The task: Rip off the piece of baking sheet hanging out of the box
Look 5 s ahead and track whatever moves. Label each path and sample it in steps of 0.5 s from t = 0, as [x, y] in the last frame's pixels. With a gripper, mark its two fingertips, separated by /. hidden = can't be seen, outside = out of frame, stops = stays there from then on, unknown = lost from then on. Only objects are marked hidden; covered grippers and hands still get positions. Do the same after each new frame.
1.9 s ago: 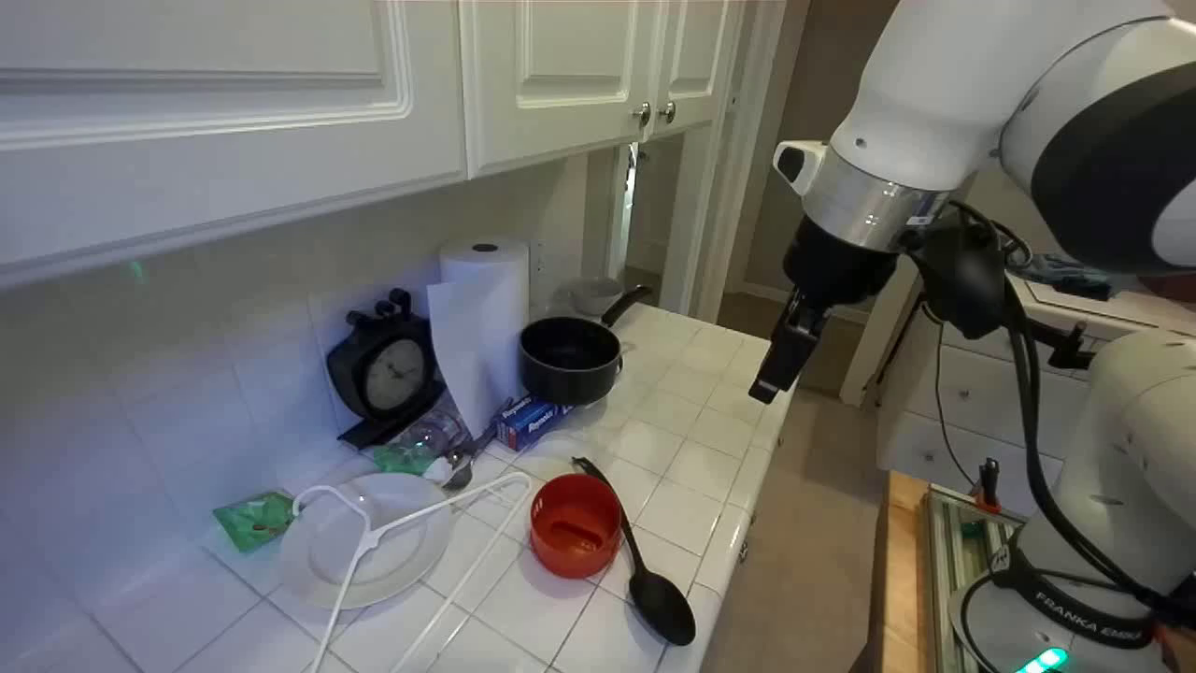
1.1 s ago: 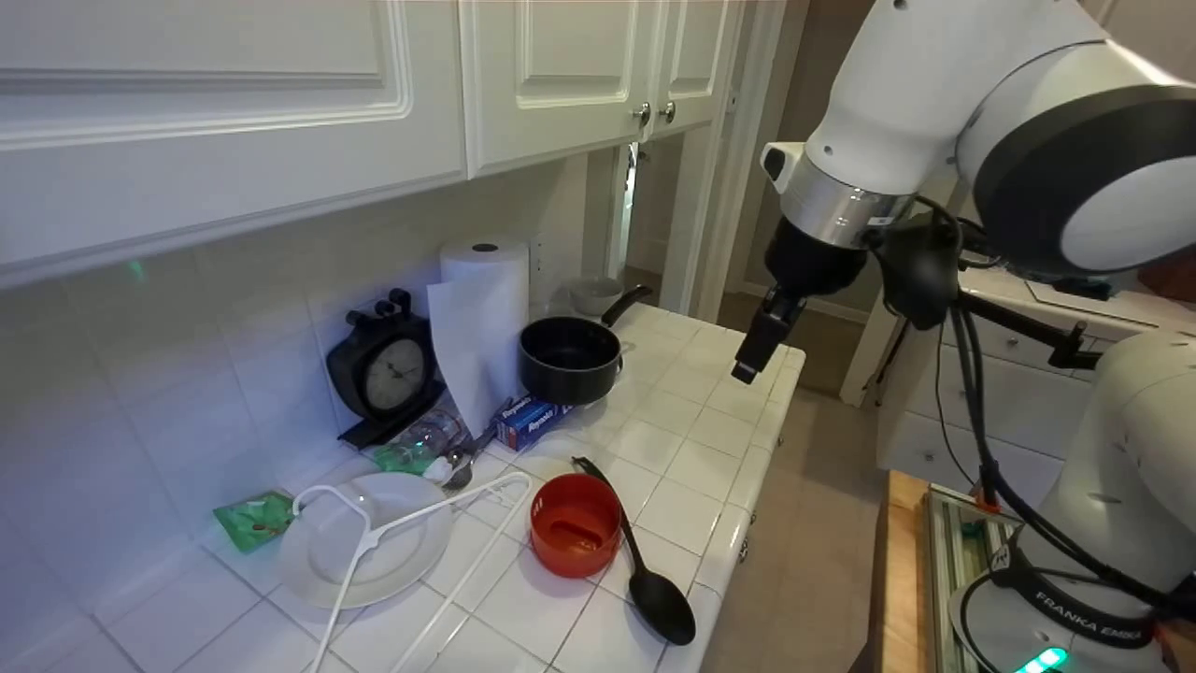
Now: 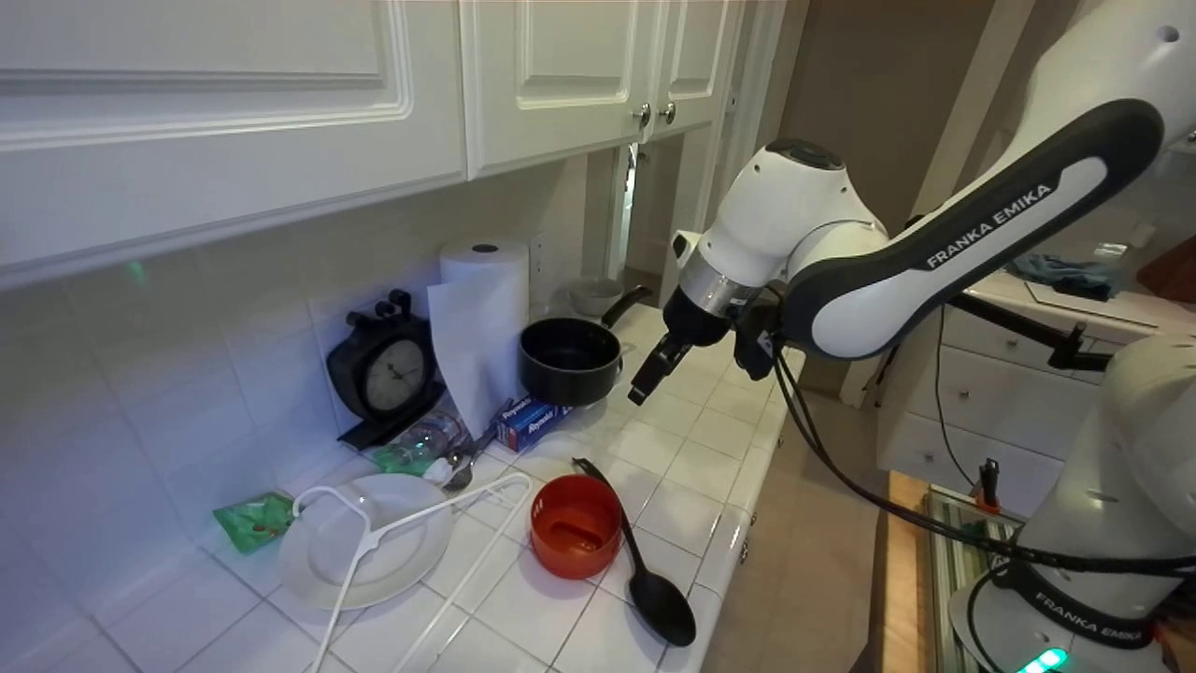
gripper: [662, 366]/[634, 397] [660, 373]/[633, 404] [667, 381]/[636, 407] [639, 394]/[608, 421] [623, 409]/[592, 438] [614, 415]/[583, 447] [611, 424]/[587, 448] [611, 427]/[604, 433] [615, 428]/[613, 429] [623, 424]/[622, 425] [630, 419]/[628, 420]

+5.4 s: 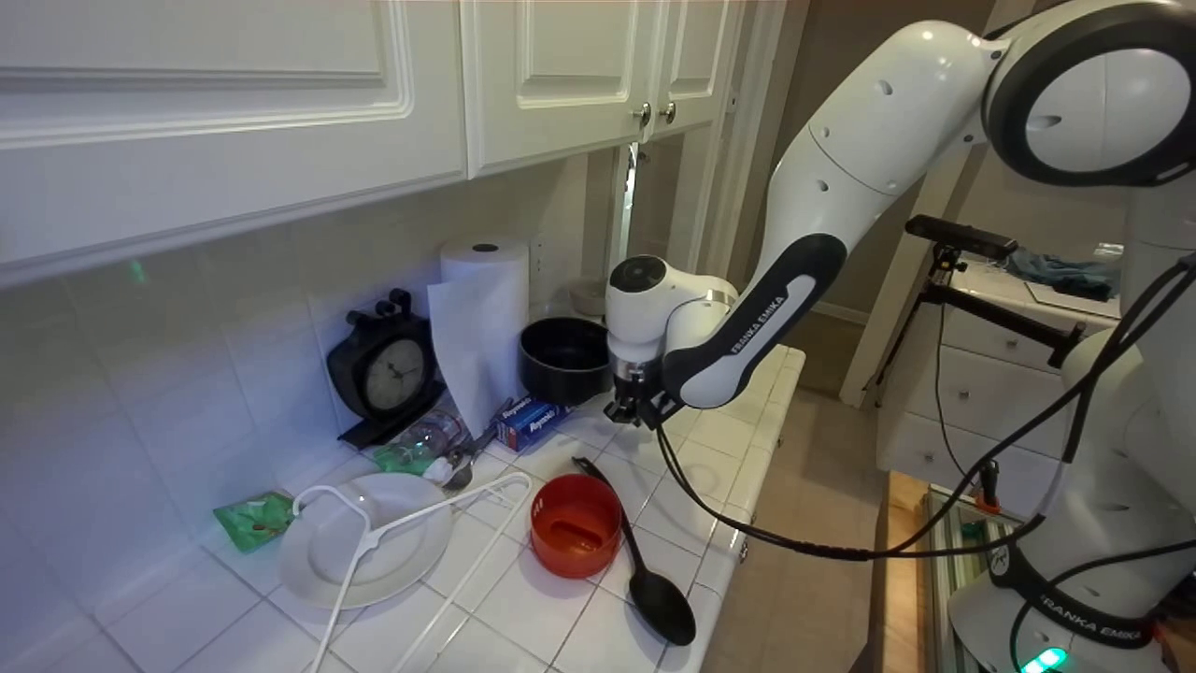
translucent piece of baking sheet: [581, 432] [590, 428] [595, 425] [604, 420] [615, 413] [627, 410] [639, 405] [655, 396] [670, 392] [684, 388] [698, 385]
gripper: [637, 421]/[635, 422] [644, 416]/[642, 417] [649, 414]/[648, 415] [661, 410]/[660, 411] [669, 399]/[667, 399] [685, 400]/[684, 401] [698, 400]/[696, 401] [710, 383]/[709, 384] [734, 389]/[733, 389] [751, 390]/[749, 390] [765, 386]/[764, 387]

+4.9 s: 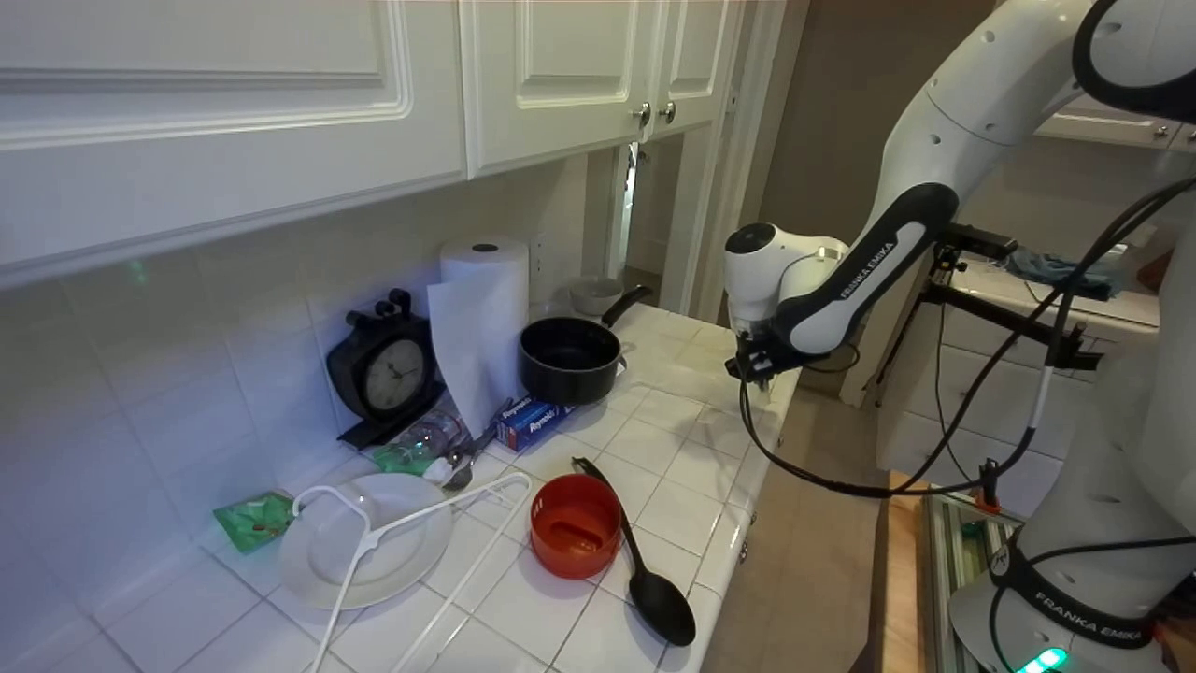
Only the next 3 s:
translucent piece of baking sheet: [697, 385] [706, 383] [715, 381] [721, 379] [725, 376] [699, 381] [683, 383]
gripper: [764, 387]/[762, 387] [774, 384]/[772, 384] [781, 381]/[780, 381] [788, 376]/[786, 376] [795, 371]/[794, 371] [763, 357]/[755, 360] [757, 340]/[723, 351]

